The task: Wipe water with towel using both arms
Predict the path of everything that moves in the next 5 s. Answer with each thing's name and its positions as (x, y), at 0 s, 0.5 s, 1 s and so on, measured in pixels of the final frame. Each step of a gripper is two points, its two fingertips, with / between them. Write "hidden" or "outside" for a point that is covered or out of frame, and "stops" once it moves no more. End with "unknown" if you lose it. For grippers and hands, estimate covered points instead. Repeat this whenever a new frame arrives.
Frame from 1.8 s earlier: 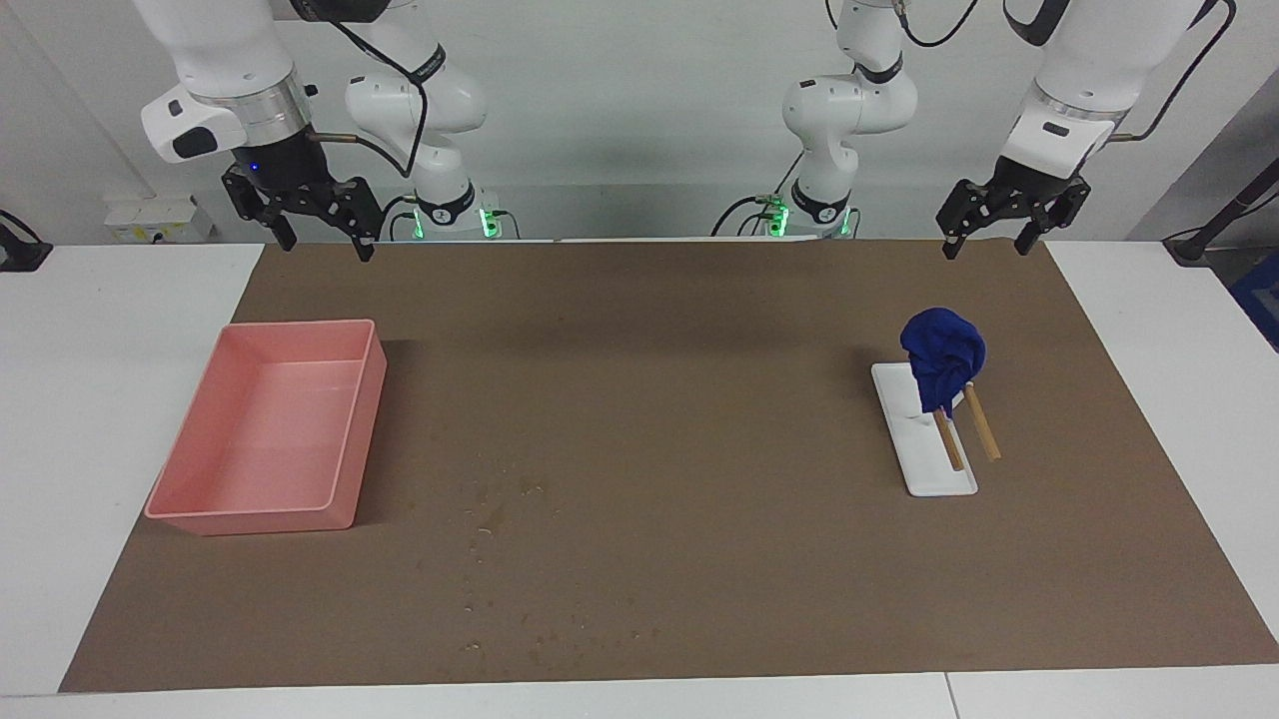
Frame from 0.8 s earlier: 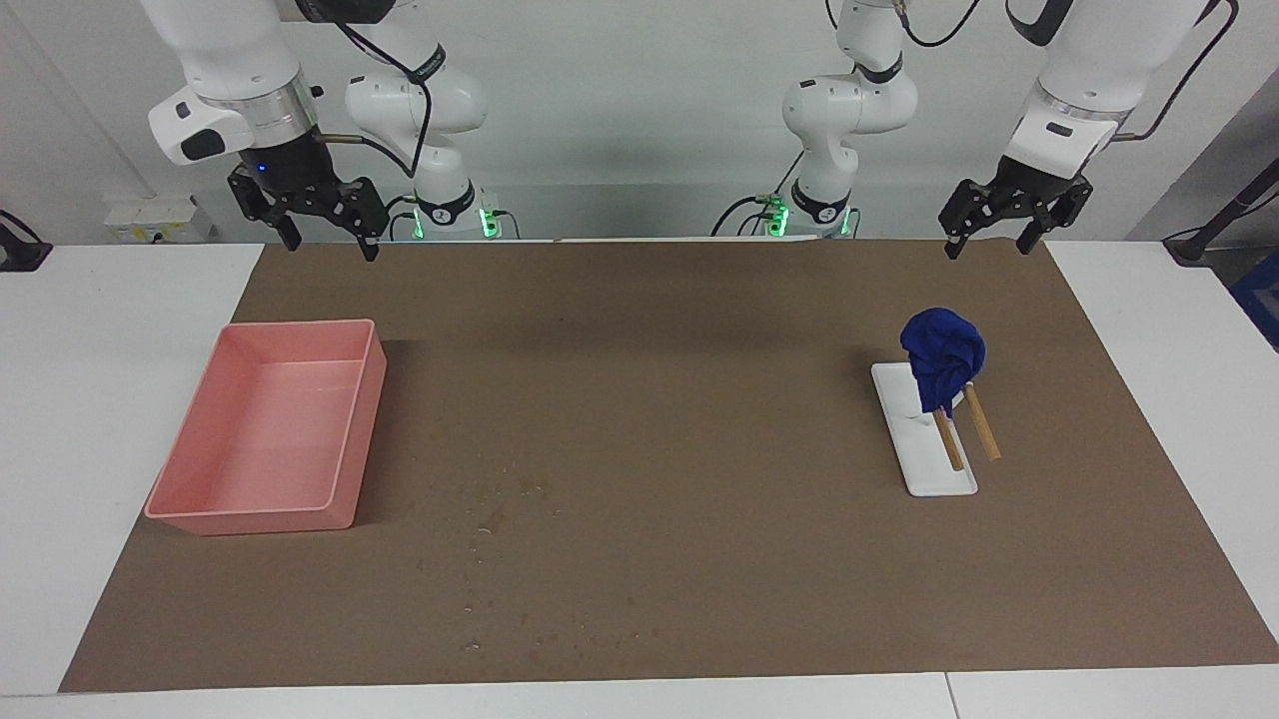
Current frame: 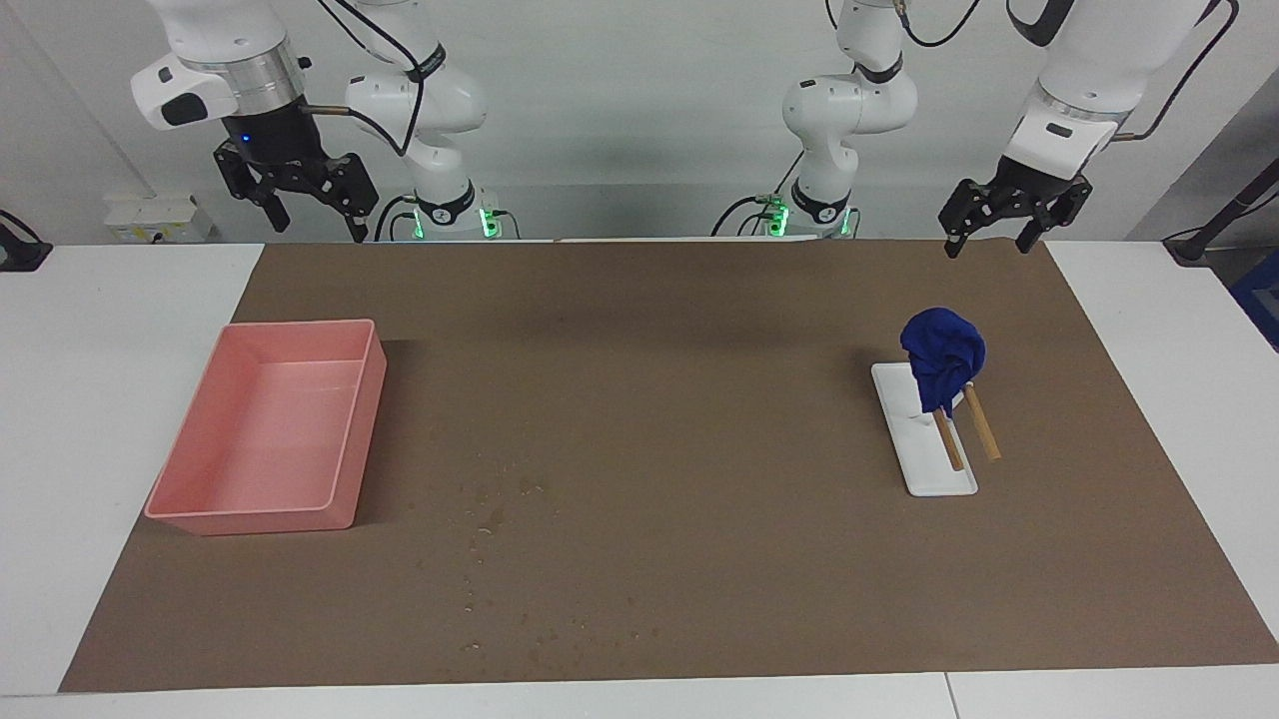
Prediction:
blue towel: (941, 355) (941, 355) (941, 355) (941, 355) (941, 355) (941, 355) (941, 355) (937, 354) (922, 339) (871, 320) (756, 287)
robot's left gripper: (955, 252)/(1022, 246) (957, 252)/(1023, 246) (961, 254)/(1027, 247) (980, 280)/(1045, 273) (997, 315)/(1056, 309) (965, 339)/(1010, 323) (949, 357)/(980, 332) (943, 355)/(950, 349) (940, 326)/(945, 320) (888, 316)/(891, 309) (752, 279)/(754, 270)
robot's right gripper: (286, 227)/(359, 237) (289, 217)/(361, 228) (297, 214)/(368, 225) (299, 213)/(369, 224) (298, 213)/(369, 224) (297, 217)/(369, 227) (300, 221)/(372, 231) (300, 230)/(371, 240) (287, 253)/(360, 264) (326, 252)/(389, 265) (451, 254)/(488, 279)

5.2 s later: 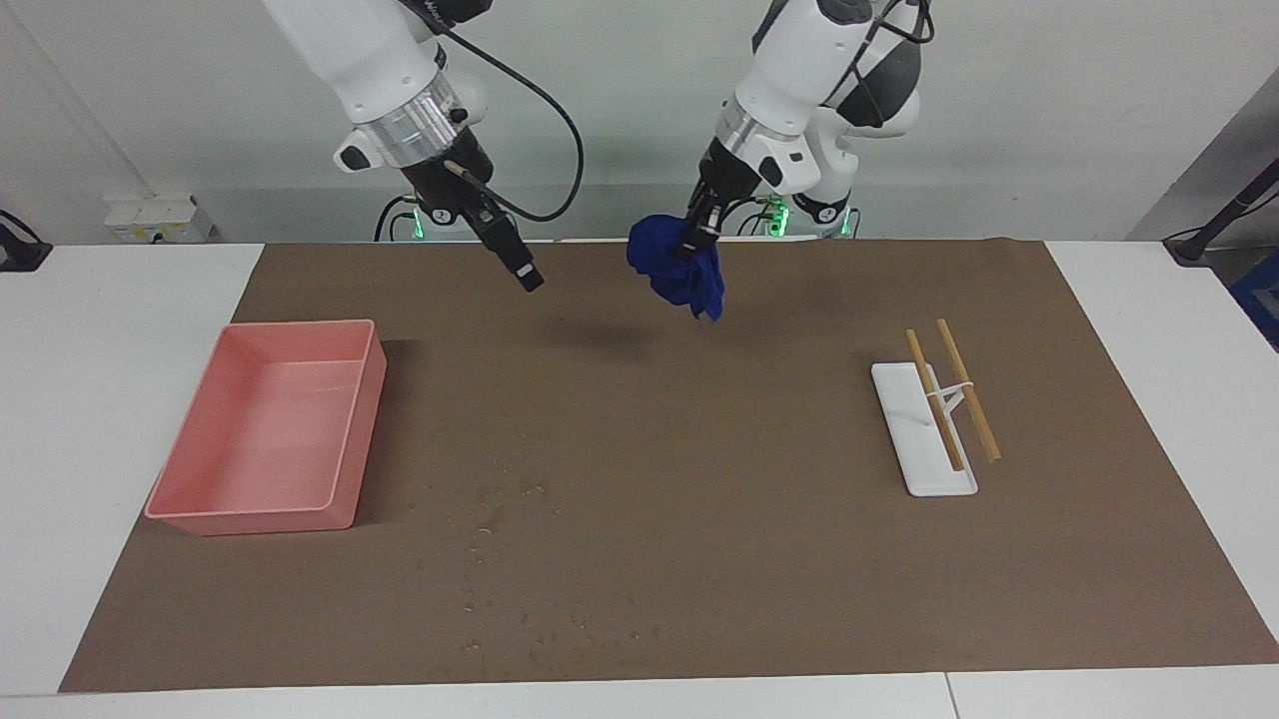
blue towel: (677, 264) (589, 230) (586, 238) (586, 242) (587, 243) (588, 245) (588, 246) (575, 260) (508, 331) (416, 448) (379, 541)
robot's left gripper: (682, 257)/(683, 249) (591, 222)/(587, 214) (593, 231)/(588, 223) (594, 234)/(589, 226) (594, 233)/(589, 226) (595, 235)/(589, 228) (603, 241)/(592, 227) (667, 273)/(645, 233) (767, 283)/(772, 243) (850, 268)/(891, 242) (881, 264)/(933, 246)
robot's right gripper: (506, 255)/(532, 286) (567, 244)/(587, 286) (533, 222)/(550, 268) (532, 211)/(549, 258) (549, 212)/(563, 258) (568, 230)/(575, 253) (570, 240)/(573, 249) (565, 248)/(567, 255) (493, 328)/(495, 335) (395, 452)/(399, 457) (351, 557)/(360, 560)

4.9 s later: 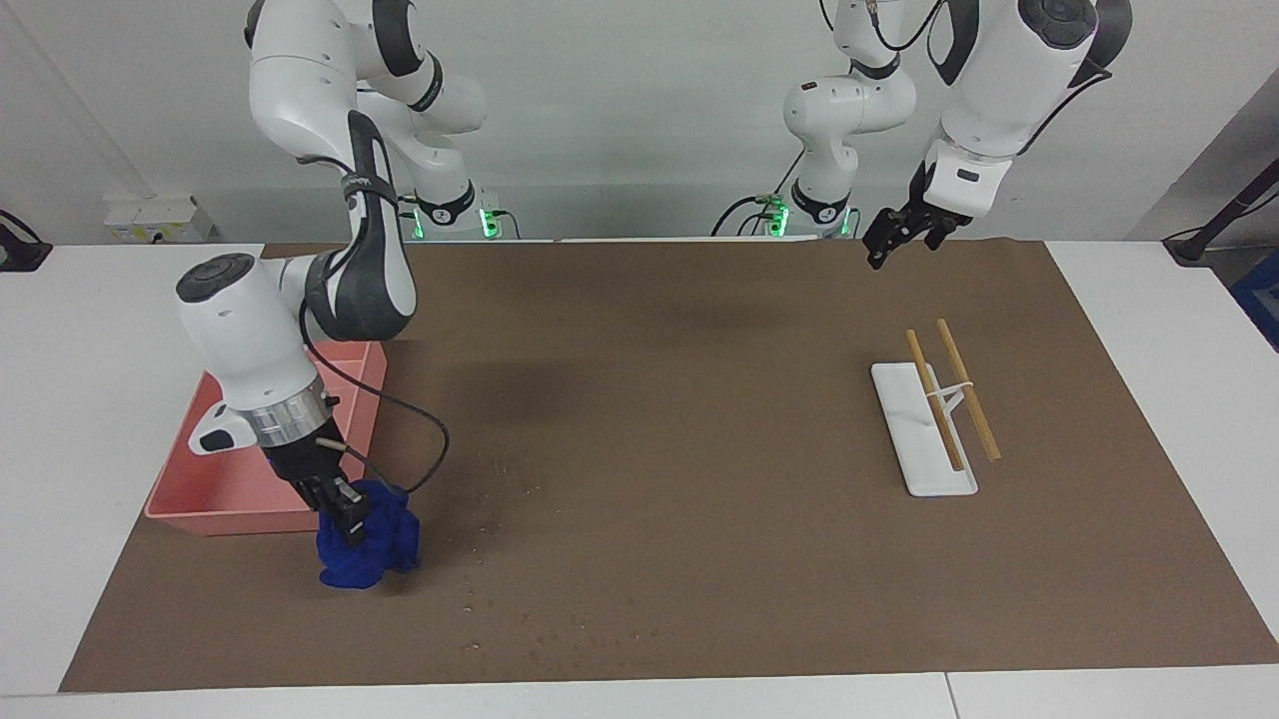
blue towel: (368, 535) (414, 556) (451, 533) (508, 493) (542, 469) (534, 489) (487, 541) (450, 541) (377, 461) (297, 362) (294, 356)
robot's left gripper: (877, 265)/(929, 246) (928, 253)/(988, 250) (943, 245)/(1008, 252) (944, 242)/(1011, 251) (947, 242)/(1014, 252) (942, 252)/(1010, 260) (949, 268)/(1014, 273) (947, 282)/(1012, 286) (939, 294)/(1003, 298) (938, 302)/(1000, 306) (940, 313)/(1003, 317)
robot's right gripper: (348, 538)/(356, 542) (422, 560)/(430, 563) (467, 526)/(476, 528) (518, 489)/(527, 490) (563, 462)/(572, 463) (554, 489)/(563, 489) (495, 555)/(504, 556) (429, 582)/(439, 583) (358, 459)/(368, 460) (253, 340)/(264, 341) (284, 353)/(294, 353)

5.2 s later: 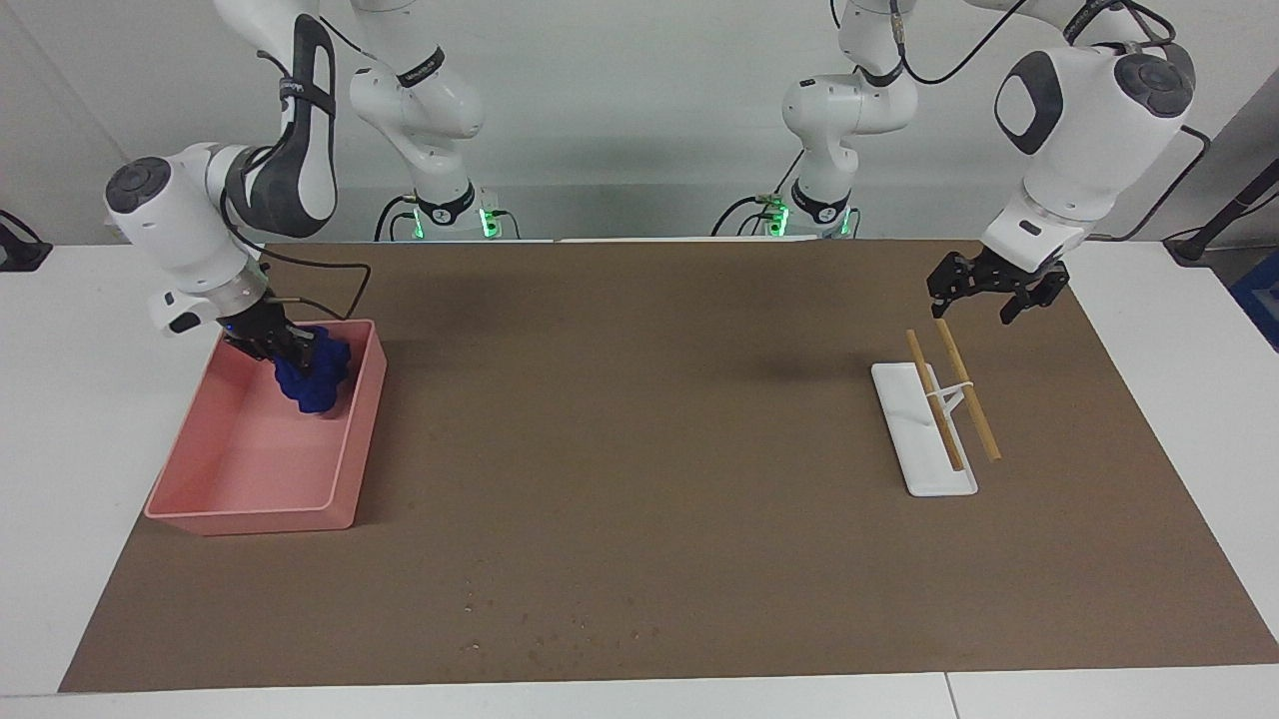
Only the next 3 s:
blue towel: (314, 369) (334, 387) stops
robot's right gripper: (296, 373)/(307, 374) (257, 357)/(312, 361) (257, 299)/(328, 306) (268, 253)/(336, 264) (258, 250)/(327, 261) (271, 256)/(341, 265) (269, 259)/(339, 269)

